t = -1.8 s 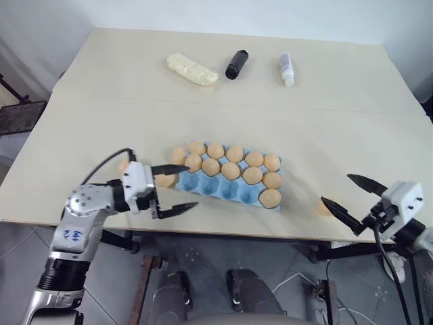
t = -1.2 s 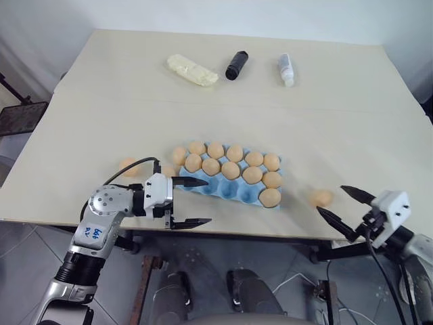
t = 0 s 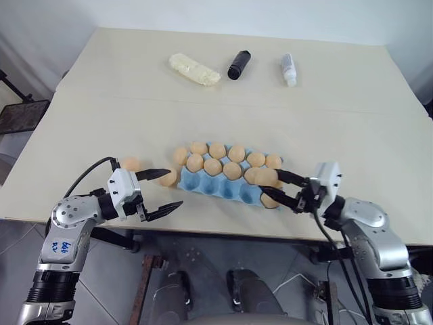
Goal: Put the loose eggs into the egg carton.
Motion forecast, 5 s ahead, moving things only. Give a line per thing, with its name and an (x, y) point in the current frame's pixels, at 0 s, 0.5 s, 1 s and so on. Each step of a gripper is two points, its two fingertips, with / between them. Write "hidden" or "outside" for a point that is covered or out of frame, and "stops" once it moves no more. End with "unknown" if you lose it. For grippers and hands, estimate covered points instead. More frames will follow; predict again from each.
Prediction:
brown egg: (266, 178) (249, 193) (250, 194) (248, 194) (248, 194) (250, 194) (249, 194) (249, 194) (252, 194) stops
brown egg: (167, 177) (166, 177) (168, 177) (166, 177) (164, 173) (179, 176) (202, 182) (225, 187) (232, 188) stops
left gripper: (171, 171)/(183, 202) (164, 175)/(177, 204) (118, 180)/(140, 202) (154, 158)/(174, 180) (161, 162)/(173, 174) (172, 161)/(180, 174) (183, 159)/(191, 178) (194, 157)/(202, 181) (154, 161)/(172, 184) (152, 150)/(172, 170) (161, 138)/(181, 157)
right gripper: (272, 169)/(258, 186) (256, 170)/(242, 199) (278, 170)/(267, 202) (276, 173)/(265, 206) (282, 176)/(269, 208) (285, 175)/(270, 206) (287, 174)/(271, 205) (289, 173)/(272, 205) (277, 169)/(264, 202) stops

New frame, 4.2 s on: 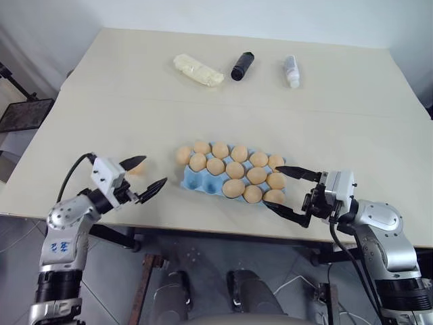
brown egg: (183, 155) (178, 153) (173, 151) (179, 153) (196, 159) (207, 169) (208, 185) stops
brown egg: (136, 167) (136, 167) (137, 168) (131, 165) (124, 162) (120, 160) hidden (132, 168) (144, 174) (147, 173) (159, 173)
left gripper: (146, 156)/(167, 178) (156, 145)/(176, 165) (165, 134)/(184, 152) (182, 139)/(197, 156) (205, 148)/(214, 164) (205, 151)/(213, 170) (171, 146)/(185, 174) (89, 172)/(118, 188) (100, 165)/(128, 178) (137, 157)/(155, 168) (150, 158)/(165, 172)
right gripper: (275, 168)/(262, 201) (277, 168)/(263, 201) (280, 168)/(264, 201) (283, 169)/(267, 200) (291, 170)/(274, 200) (293, 170)/(275, 199) (287, 165)/(269, 196) (278, 165)/(264, 196) (279, 167)/(265, 198) (281, 169)/(266, 199) (283, 169)/(267, 199)

